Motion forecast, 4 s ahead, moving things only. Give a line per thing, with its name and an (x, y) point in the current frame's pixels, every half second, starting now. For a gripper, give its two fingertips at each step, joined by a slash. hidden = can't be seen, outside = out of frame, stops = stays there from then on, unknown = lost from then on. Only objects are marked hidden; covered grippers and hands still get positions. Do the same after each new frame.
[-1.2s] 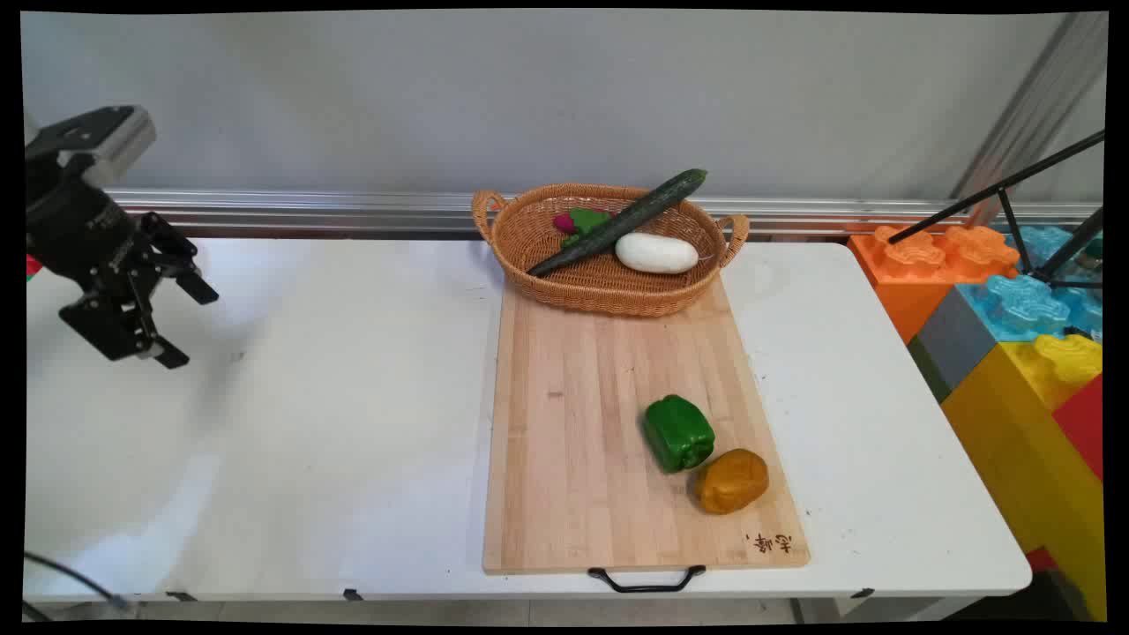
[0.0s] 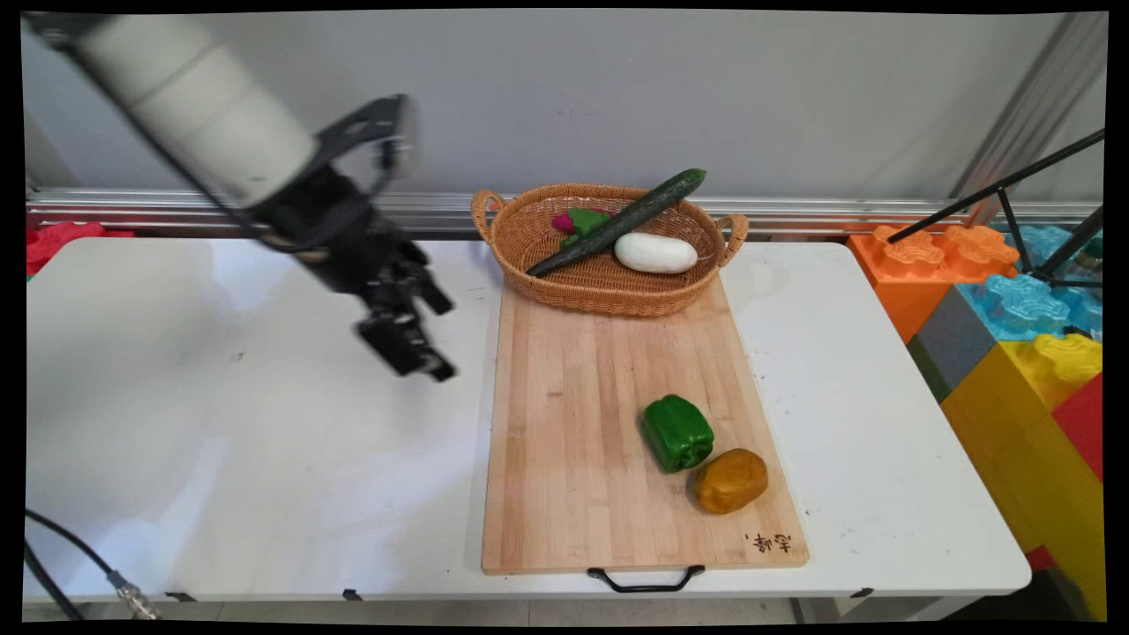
green bell pepper: (677, 434) (677, 434) (677, 434) (677, 434) (677, 434) (677, 432) (675, 410) (669, 333) (663, 265)
black robot gripper: (446, 372)/(444, 307) (571, 378)/(555, 319) (639, 403)/(621, 347) (671, 429)/(653, 375) (684, 443)/(664, 388) (690, 448)/(672, 401) (688, 426)/(675, 390) (686, 345)/(672, 314) (683, 272)/(669, 245)

